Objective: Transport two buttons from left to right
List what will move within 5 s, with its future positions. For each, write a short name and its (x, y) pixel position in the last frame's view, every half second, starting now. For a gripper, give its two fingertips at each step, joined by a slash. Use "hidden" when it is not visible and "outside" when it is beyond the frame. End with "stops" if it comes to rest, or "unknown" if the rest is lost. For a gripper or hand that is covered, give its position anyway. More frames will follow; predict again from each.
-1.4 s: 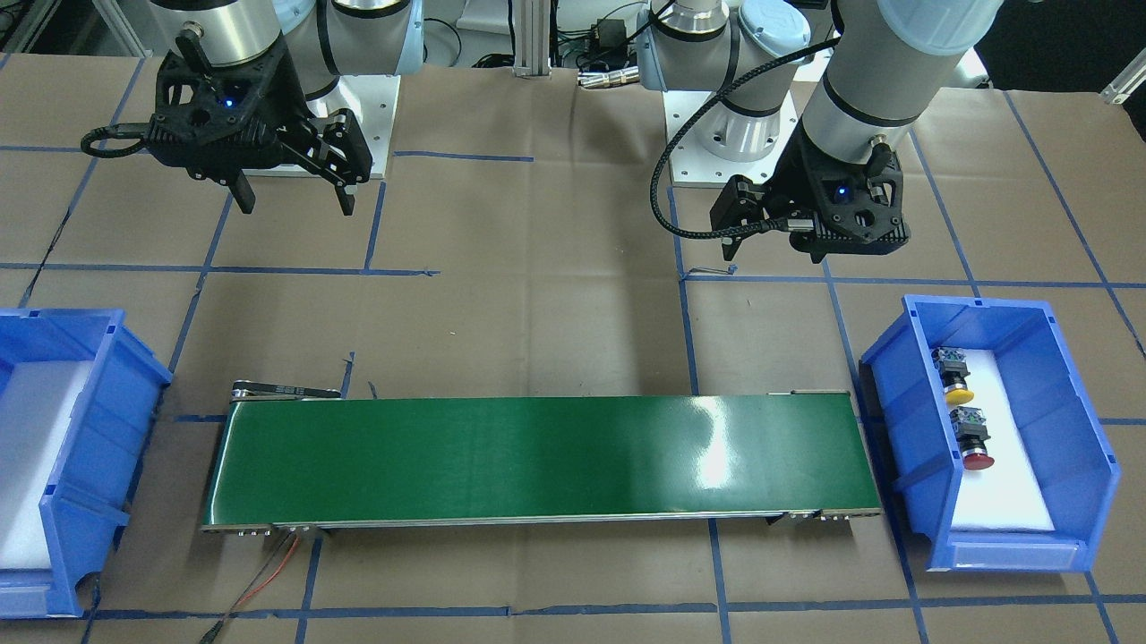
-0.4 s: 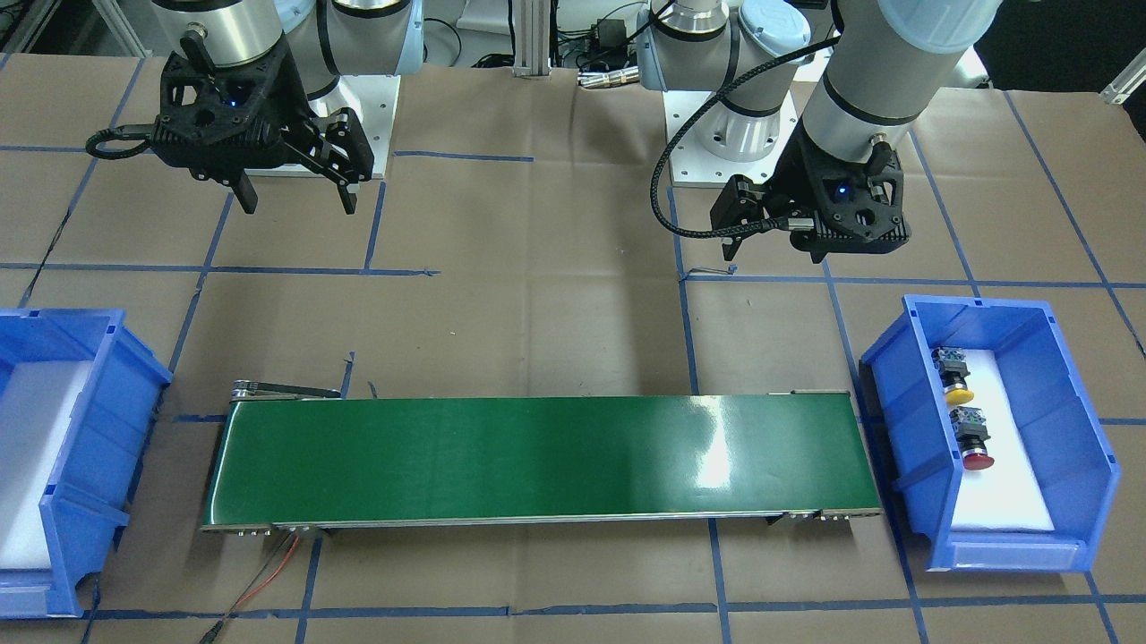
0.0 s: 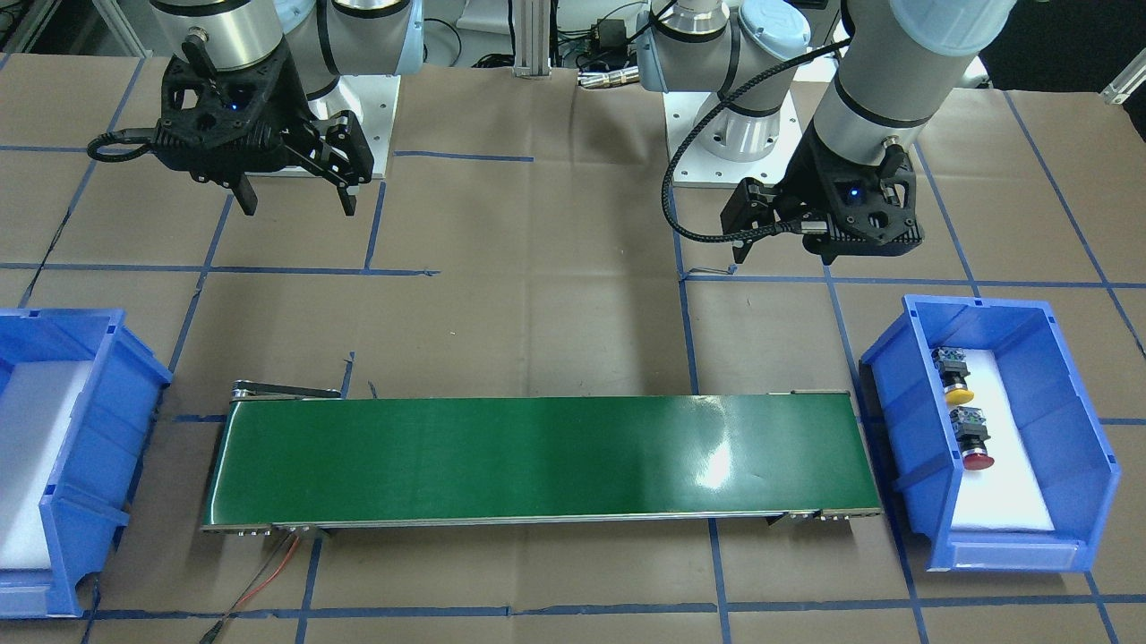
yellow push button: (953, 376) (953, 376) (953, 376) (953, 376) (953, 376) (953, 376) (959, 375) (990, 369) (1022, 363) (1015, 370) (919, 407)
robot's left gripper: (823, 260)/(744, 259) (963, 280)/(887, 274) (1061, 294)/(994, 289) (1048, 336)/(984, 332) (1007, 360)/(947, 357) (984, 369)/(926, 366) (975, 373)/(921, 369) (966, 377)/(940, 376) (1019, 363)/(991, 362) (1036, 368)/(1004, 366) (914, 399)/(882, 401)

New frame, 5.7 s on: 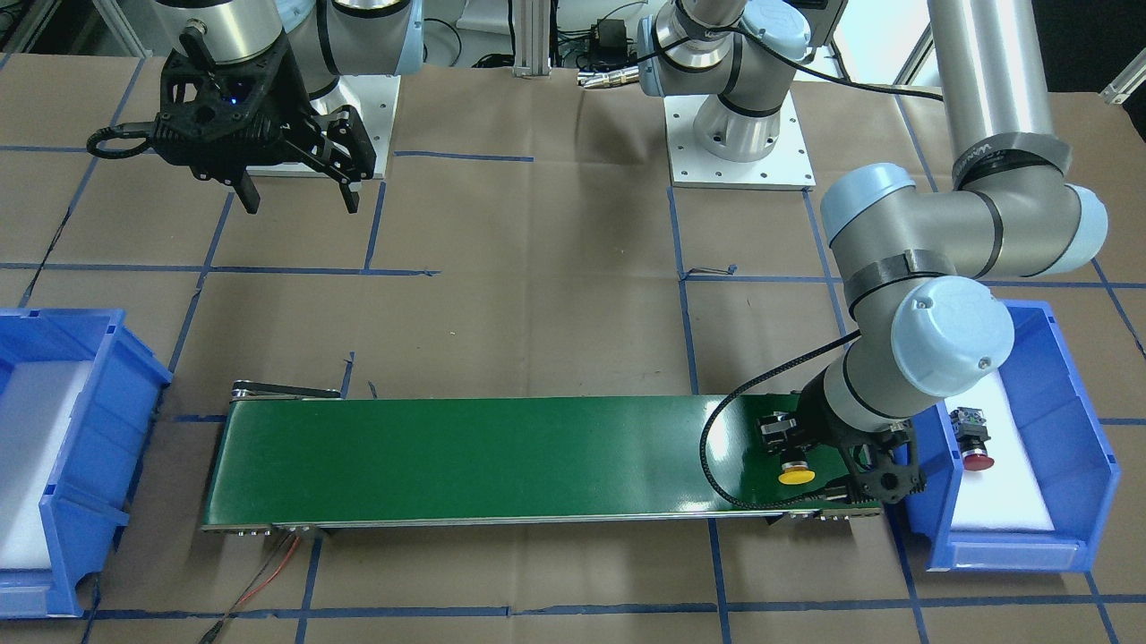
yellow push button: (793, 454) (782, 456) (768, 458) (749, 457) (730, 456) (712, 457) (694, 458) (677, 458) (662, 458) (646, 458) (631, 458)
robot's left gripper: (803, 441)/(773, 446) (789, 444)/(760, 449) (812, 446)/(761, 455) (871, 400)/(794, 410) (952, 369)/(872, 373) (1048, 366)/(972, 362) (1062, 381)/(991, 377) (1038, 413)/(971, 410) (1024, 432)/(960, 429) (1007, 438)/(945, 436) (998, 442)/(939, 440)

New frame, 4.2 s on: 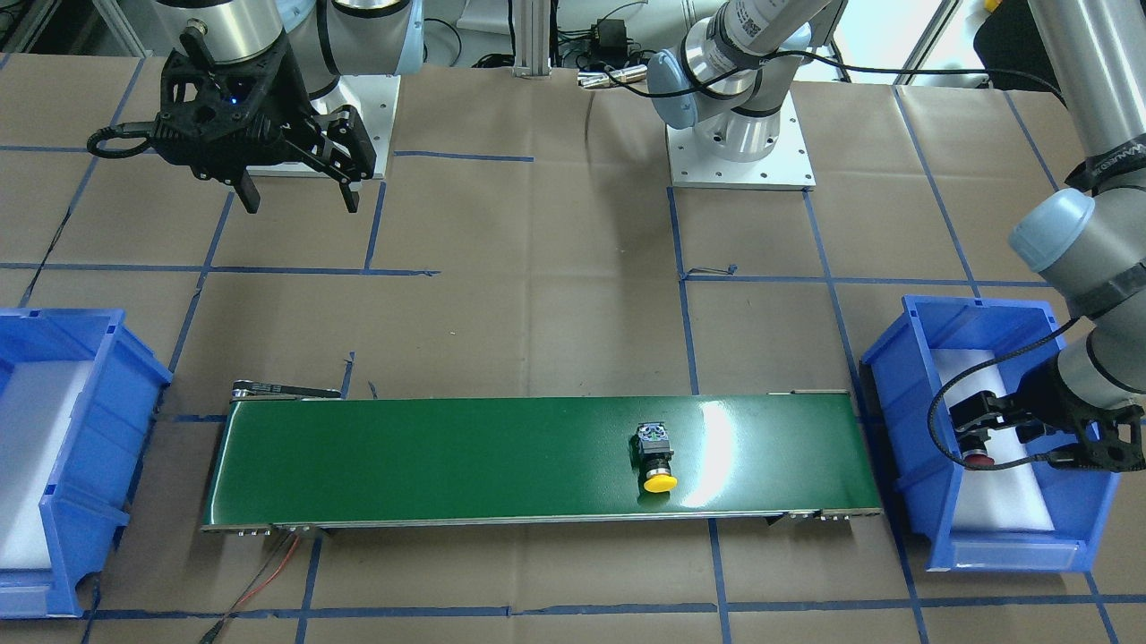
yellow push button: (655, 458) (640, 458) (624, 458) (609, 458) (593, 459) (576, 460) (560, 460) (544, 460) (528, 460) (512, 460) (497, 461)
red push button: (972, 437) (975, 439) (977, 441) (984, 441) (1031, 419) (1005, 413) (945, 421) (892, 432) (838, 444) (809, 449) (796, 449)
robot's left gripper: (1017, 435)/(954, 433) (1001, 440)/(940, 438) (991, 443)/(942, 441) (997, 448)/(969, 447) (1044, 429)/(1014, 428) (1040, 414)/(1009, 412) (916, 419)/(885, 422) (841, 437)/(813, 443) (828, 447)/(801, 452) (834, 447)/(801, 453) (879, 443)/(812, 456)

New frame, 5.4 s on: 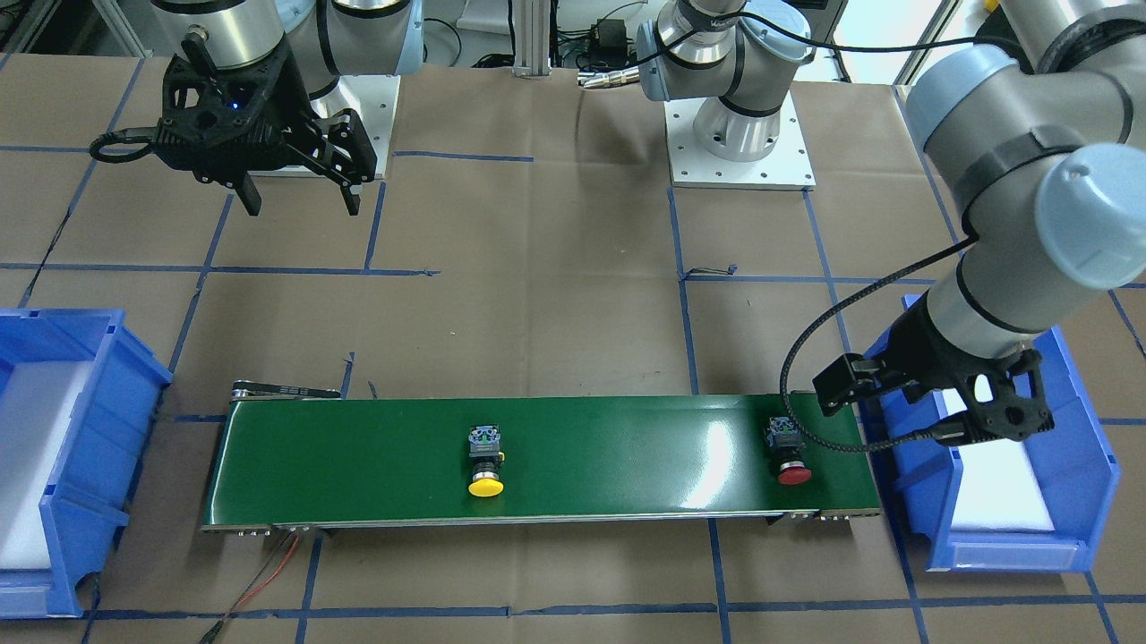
yellow push button: (485, 462) (470, 462) (456, 462) (441, 462) (426, 462) (412, 462) (396, 463) (380, 464) (364, 465) (318, 443) (250, 418)
red push button: (786, 449) (772, 450) (758, 450) (744, 451) (730, 451) (717, 451) (703, 451) (689, 452) (675, 453) (659, 453) (642, 453)
robot's left gripper: (900, 397)/(824, 408) (846, 316)/(762, 322) (828, 275)/(746, 276) (829, 264)/(749, 265) stops
robot's right gripper: (354, 212)/(265, 212) (357, 232)/(268, 233) (363, 295)/(276, 297) (367, 341)/(283, 342) (376, 382)/(295, 383) (381, 429)/(301, 430) (386, 441)/(307, 443) (395, 447)/(320, 449) (399, 453)/(330, 454) (374, 453)/(342, 453) (286, 403)/(251, 400)

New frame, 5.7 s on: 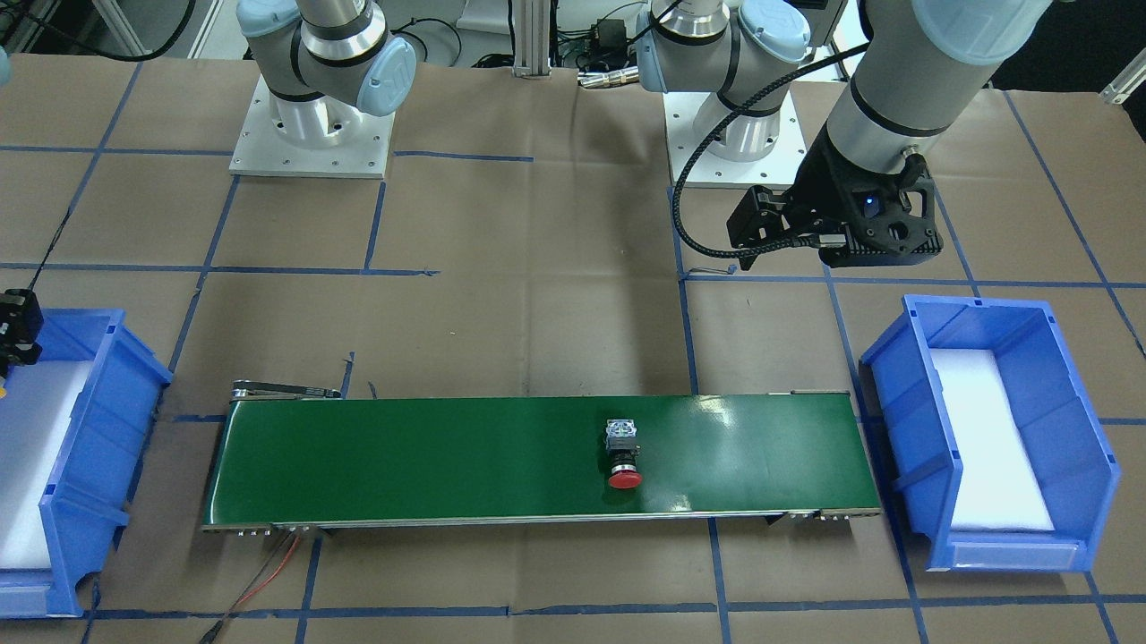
yellow push button: (2, 372) (17, 393) (49, 399) (58, 403) stops
red push button: (621, 454) (605, 454) (588, 454) (570, 455) (553, 456) (536, 456) (519, 456) (502, 456) (484, 456) (465, 457) (447, 458)
robot's right gripper: (41, 360)/(3, 360) (45, 389)/(10, 389) (82, 396)/(51, 397) (88, 403)/(55, 404) (85, 404)/(10, 405) (46, 394)/outside (80, 345)/outside (241, 319)/(145, 313) (307, 318)/(214, 310) (340, 332)/(252, 323) (358, 355)/(272, 346)

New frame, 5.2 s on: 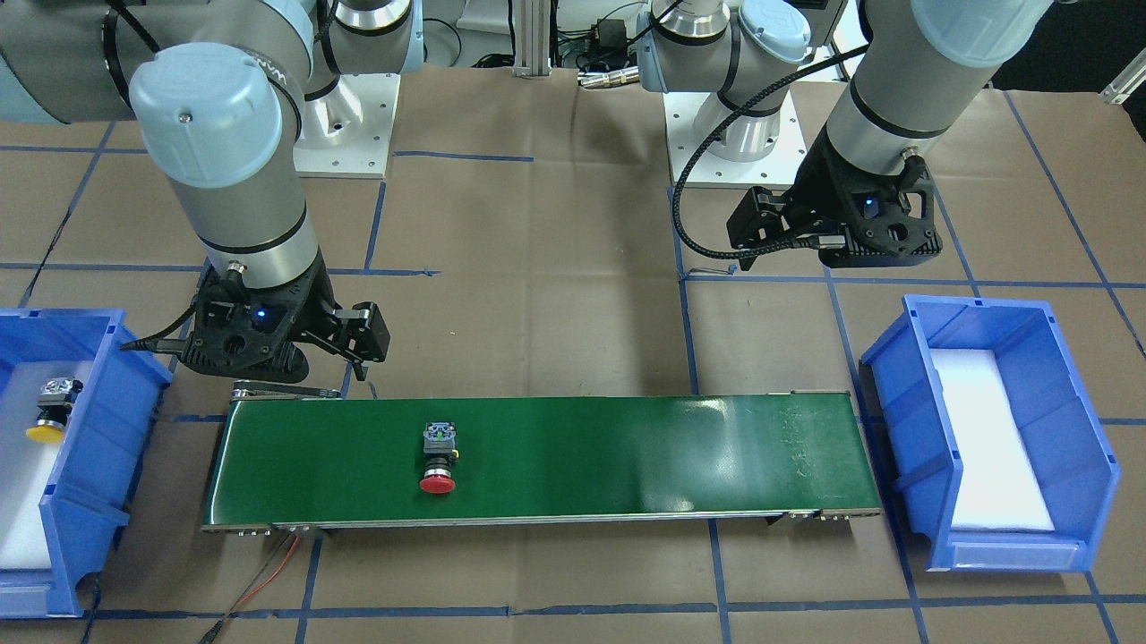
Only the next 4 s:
red push button: (439, 458) (419, 459) (400, 460) hidden hidden (283, 451) hidden hidden hidden
robot's right gripper: (362, 371)/(277, 362) (387, 418)/(306, 413) (409, 456)/(332, 452) (420, 459)/(347, 456) (405, 453)/(357, 451) (358, 446)/(324, 444) (154, 414)/(112, 413) outside (2, 459)/outside

